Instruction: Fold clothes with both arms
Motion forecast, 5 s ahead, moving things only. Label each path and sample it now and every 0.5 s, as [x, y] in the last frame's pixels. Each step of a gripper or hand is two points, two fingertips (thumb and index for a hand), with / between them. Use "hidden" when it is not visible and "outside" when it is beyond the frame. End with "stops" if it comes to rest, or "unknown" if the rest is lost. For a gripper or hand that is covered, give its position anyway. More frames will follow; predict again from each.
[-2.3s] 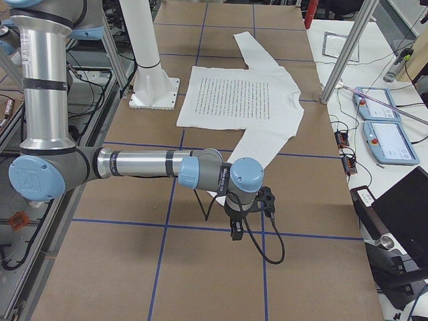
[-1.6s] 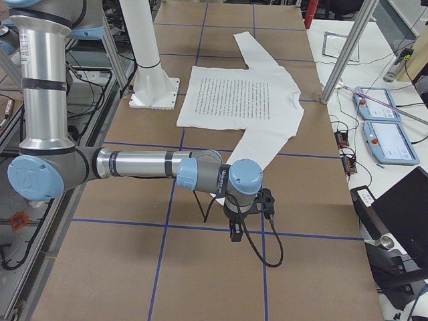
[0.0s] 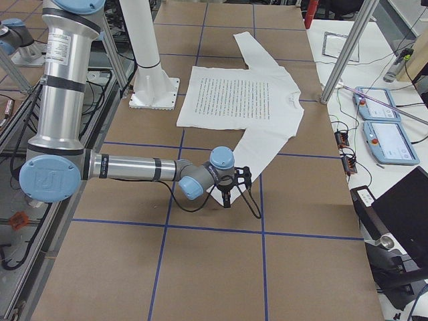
white long-sleeved printed shirt: [249, 107] [249, 107] [249, 107] [249, 107] [249, 107] [249, 106] [249, 105] [249, 101] [247, 97] stops
robot's right gripper: [226, 186]/[227, 204] [222, 187]/[223, 205] [218, 189]/[220, 206] [217, 192]/[218, 207] [217, 195]/[217, 204] [220, 191]/[220, 192] [238, 162]/[238, 162] [264, 108]/[264, 109] [270, 66]/[270, 66] [266, 53]/[266, 53] [261, 68]/[261, 69]

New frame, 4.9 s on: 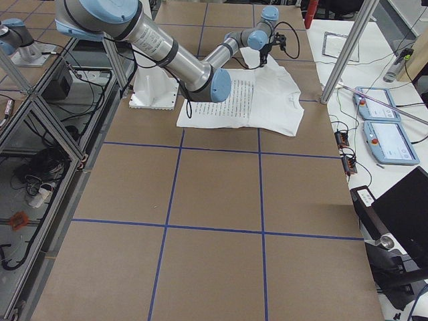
robot's left gripper: outside outside outside outside [249, 6]/[249, 12] [239, 20]/[240, 26] [239, 26]/[241, 32] [243, 29]/[244, 35] stops
robot's right gripper: [261, 67]/[261, 67] [260, 75]/[260, 75] [260, 62]/[262, 66] [259, 56]/[262, 67] [256, 62]/[258, 73] [257, 81]/[259, 93] [257, 89]/[261, 102] stops

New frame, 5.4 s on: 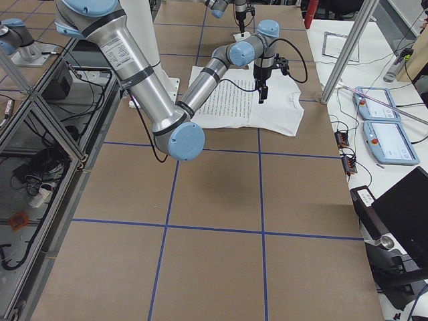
robot's left gripper: [241, 31]/[242, 37] [241, 32]/[242, 37] [241, 34]/[242, 37] [242, 36]/[242, 36] [244, 33]/[244, 34] [254, 33]/[254, 33] [267, 40]/[267, 40] [275, 54]/[275, 54] [264, 71]/[264, 71] [258, 89]/[258, 89] [251, 99]/[251, 100]
robot's right gripper: [257, 91]/[260, 103] [257, 91]/[261, 104] [257, 91]/[261, 104] [258, 92]/[262, 105] [256, 95]/[260, 108] [246, 105]/[249, 119] [239, 119]/[241, 133] [238, 125]/[240, 139] [239, 127]/[241, 141] stops

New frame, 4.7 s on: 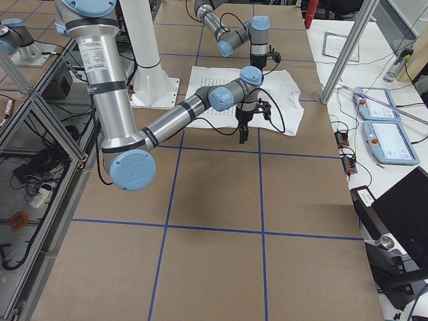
robot's left gripper: [257, 93]/[257, 93] [251, 101]/[251, 101] [251, 101]/[253, 104] [251, 97]/[253, 102] [241, 79]/[241, 86] [226, 52]/[224, 58] [219, 41]/[217, 47] stops
robot's right gripper: [240, 128]/[241, 143] [241, 128]/[243, 142] [243, 127]/[245, 141] [243, 122]/[245, 137] [230, 105]/[229, 119] [208, 102]/[206, 115] [190, 109]/[188, 121] [186, 113]/[185, 125] [184, 118]/[182, 130] stops

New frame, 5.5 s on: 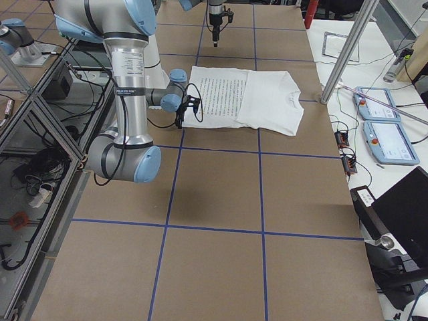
small orange object: [18, 220] [18, 220] [18, 220] [18, 220] [18, 220] [18, 220] [17, 220] [7, 226] [1, 229] hidden hidden
human hand: outside outside outside outside outside [8, 251]/[13, 253] [15, 220]/[21, 221] [7, 224]/[12, 227] [2, 227]/[6, 230] outside outside
robot's left gripper: [217, 41]/[215, 47] [217, 41]/[215, 47] [215, 43]/[213, 49] [199, 53]/[199, 60] [192, 62]/[192, 68] [192, 63]/[192, 69] [194, 63]/[194, 69] [195, 65]/[195, 71] [196, 66]/[195, 72] [196, 68]/[196, 71] [195, 70]/[195, 70]
robot's right gripper: [182, 121]/[180, 129] [181, 124]/[181, 125] [182, 121]/[182, 121] [183, 117]/[183, 118] [185, 115]/[185, 115] [187, 115]/[187, 115] stops

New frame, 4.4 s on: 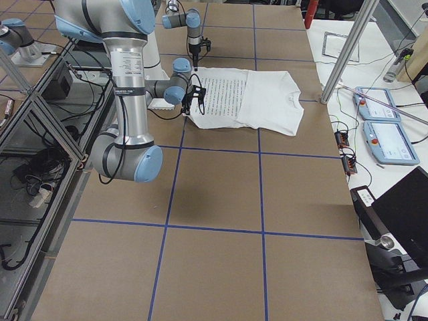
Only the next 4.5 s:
white long-sleeved printed shirt: [243, 100] [244, 99] [245, 98] [235, 97] [226, 96] [224, 96] [232, 97] [237, 99] [241, 100] [245, 101]
robot's left gripper: [196, 67]/[196, 71] [195, 70]/[195, 70] [195, 64]/[195, 64] [192, 56]/[192, 56] [182, 49]/[182, 49] [176, 44]/[176, 45] [198, 45]/[198, 45] [226, 44]/[226, 44] [243, 51]/[243, 51] [252, 58]/[252, 58]
robot's right gripper: [188, 114]/[188, 115] [189, 114]/[189, 115] [191, 113]/[191, 114] [180, 112]/[180, 112] [165, 104]/[165, 104] [168, 98]/[167, 98] [201, 92]/[201, 93] [231, 94]/[231, 95] [251, 99]/[251, 99] [264, 107]/[263, 107]

